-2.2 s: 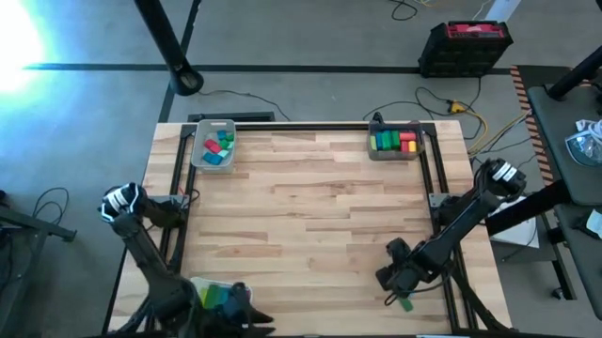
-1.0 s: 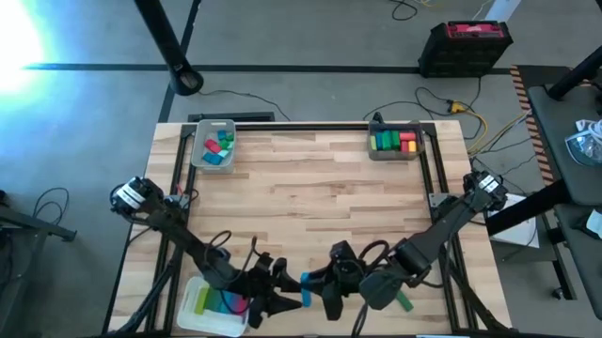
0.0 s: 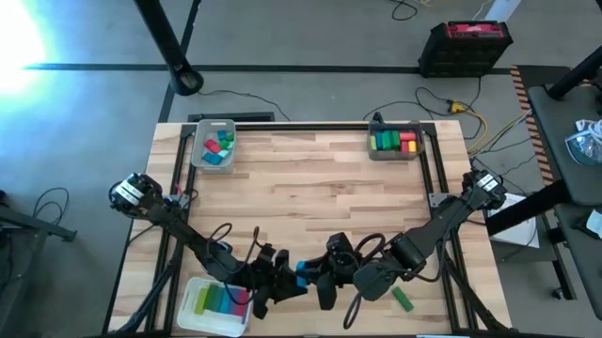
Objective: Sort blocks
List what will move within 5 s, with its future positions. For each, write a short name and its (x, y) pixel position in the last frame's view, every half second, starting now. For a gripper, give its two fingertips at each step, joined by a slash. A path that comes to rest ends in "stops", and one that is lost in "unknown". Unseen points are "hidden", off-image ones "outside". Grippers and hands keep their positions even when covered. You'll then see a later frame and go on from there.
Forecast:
blue block: (301, 276) (299, 283) (252, 303) hidden hidden (225, 297) stops
left gripper: (305, 275)/(308, 291) (301, 285)/(304, 299) (242, 307)/(242, 316) (205, 316)/(206, 324) (214, 313)/(215, 320) (224, 302)/(222, 311) (223, 300)/(221, 309) (222, 297)/(220, 307) (222, 296)/(219, 306) (224, 298)/(218, 308) (230, 302)/(220, 314)
right gripper: (296, 273)/(299, 267) (295, 283)/(303, 269) (296, 290)/(300, 269) (284, 289)/(287, 266) (287, 284)/(292, 260) (369, 331)/(360, 304) (381, 329)/(377, 305) (393, 326)/(393, 306) (398, 319)/(404, 303) (397, 308)/(406, 297) (395, 304)/(402, 298)

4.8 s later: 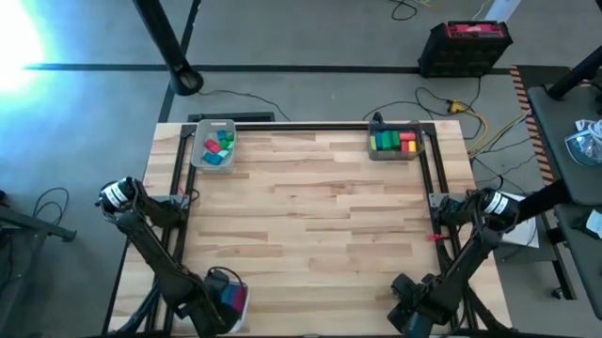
green block: (401, 299) (393, 300) (371, 279) (348, 259) (325, 238) (319, 236) (312, 234) (305, 232) (254, 266) (204, 299) (197, 301)
left gripper: (225, 300)/(215, 310) (237, 305)/(228, 320) (263, 280)/(259, 293) (288, 254)/(290, 266) (314, 229)/(322, 238) (311, 230)/(317, 238) (308, 231)/(312, 238) (305, 232)/(307, 238) (254, 263)/(259, 268) (203, 293)/(211, 297) (194, 296)/(203, 299)
right gripper: (398, 303)/(405, 298) (391, 306)/(398, 300) (369, 286)/(376, 280) (347, 267)/(353, 260) (325, 247)/(331, 240) (324, 245)/(332, 237) (324, 244)/(332, 233) (323, 242)/(333, 230) (333, 258)/(342, 243) (343, 274)/(351, 256) (346, 278)/(353, 261)

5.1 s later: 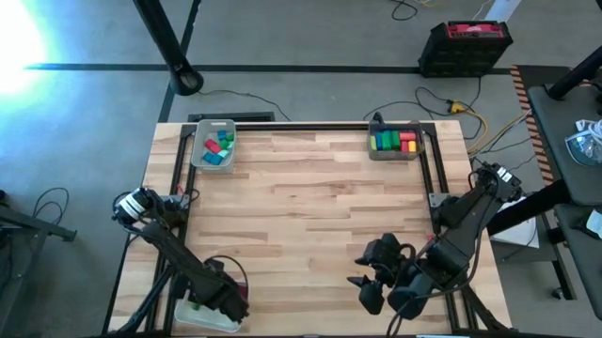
left gripper: (195, 295)/(203, 299) (193, 293)/(201, 297) (189, 290)/(198, 294) (190, 291)/(200, 297) (192, 292)/(202, 300) (194, 293)/(204, 301) (202, 292)/(211, 301) (205, 296)/(212, 305) (208, 294)/(214, 303) (213, 297)/(216, 304) (221, 297)/(223, 304)

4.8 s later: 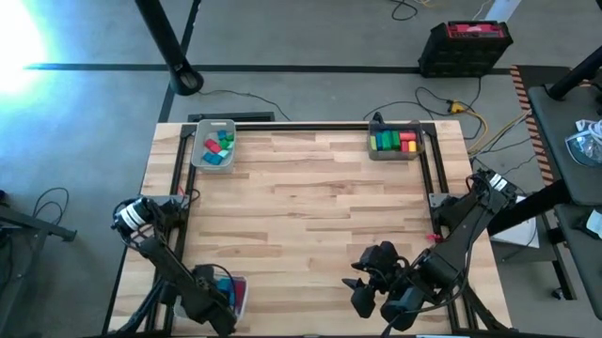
blue block: (225, 290) (240, 290) (253, 293) (252, 292) (253, 293) (252, 292) (251, 292) (243, 297) (235, 301) hidden hidden
white plastic bin of long blocks: (211, 298) (226, 298) (239, 298) (239, 298) (239, 298) (239, 298) (237, 299) (228, 305) (218, 311) stops
left gripper: (215, 298)/(218, 304) (229, 297)/(231, 303) (242, 298)/(244, 304) (240, 299)/(242, 306) (241, 297)/(244, 303) (238, 293)/(241, 299) (228, 298)/(231, 305) (218, 306)/(222, 312) (208, 313)/(212, 320) (220, 317)/(223, 323) (243, 306)/(247, 311)
right gripper: (341, 280)/(351, 265) (340, 278)/(350, 263) (340, 279)/(350, 264) (342, 281)/(351, 266) (342, 283)/(351, 268) (342, 283)/(351, 268) (342, 282)/(351, 267) (342, 281)/(350, 266) (342, 280)/(350, 265) (338, 286)/(345, 268) (330, 286)/(333, 266)

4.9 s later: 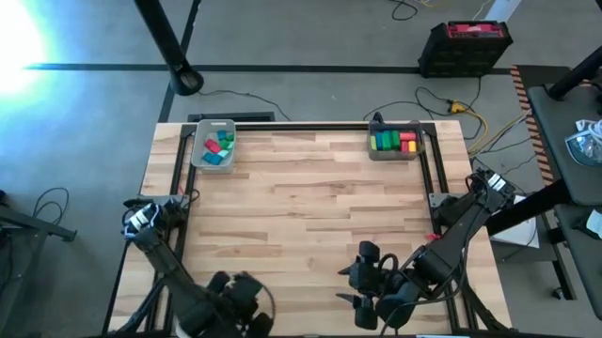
left gripper: (243, 312)/(246, 316) (246, 284)/(249, 288) (268, 226)/(268, 228) (269, 198)/(269, 199) (269, 180)/(269, 182) (264, 183)/(264, 185) (251, 184)/(251, 186) (243, 185)/(243, 187) (237, 186)/(237, 188) (238, 190)/(238, 192) (239, 193)/(239, 195)
right gripper: (335, 294)/(338, 272) (312, 254)/(314, 243) (297, 208)/(299, 203) (317, 188)/(317, 185) (344, 180)/(344, 178) (366, 185)/(366, 183) (366, 192)/(366, 190) (375, 197)/(375, 195) (380, 198)/(380, 196) (380, 200)/(380, 198) (378, 204)/(378, 202)

